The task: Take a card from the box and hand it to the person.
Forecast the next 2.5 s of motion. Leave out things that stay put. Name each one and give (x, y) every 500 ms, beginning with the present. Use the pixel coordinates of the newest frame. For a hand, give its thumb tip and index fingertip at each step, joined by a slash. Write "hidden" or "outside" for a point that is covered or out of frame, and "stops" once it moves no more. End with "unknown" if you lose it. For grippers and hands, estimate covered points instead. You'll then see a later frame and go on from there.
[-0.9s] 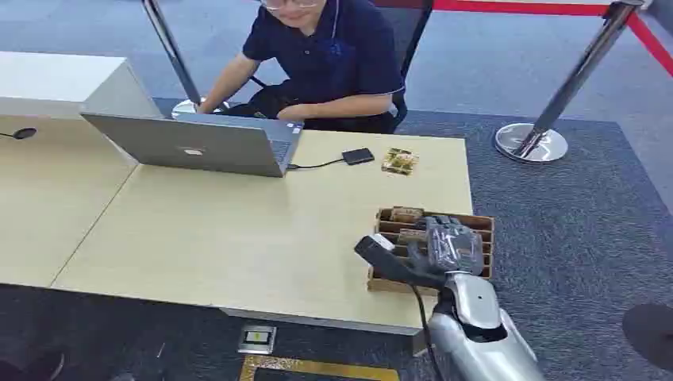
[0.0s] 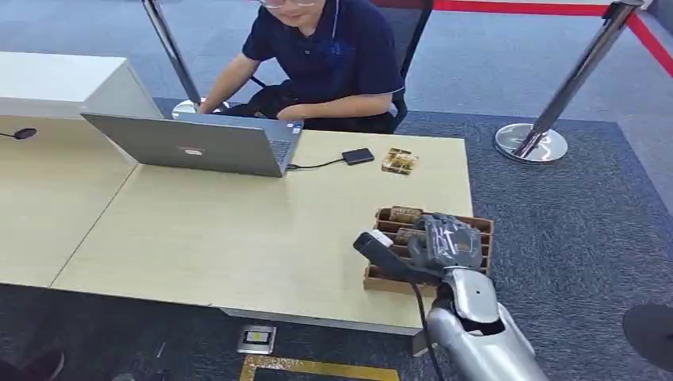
tan card: (412, 237) (417, 235) (419, 227) (432, 204) (394, 155) (353, 139)
five-fingered robot hand: (413, 240)/(420, 223) (412, 235)/(417, 223) (419, 229)/(425, 218) (424, 204)/(431, 194) (397, 157)/(403, 146) (354, 142)/(359, 130)
human hand on the right: (279, 115)/(283, 121) (279, 115)/(283, 121) (279, 115)/(283, 121) (292, 113)/(295, 120) (349, 111)/(347, 121) (360, 127)/(359, 139)

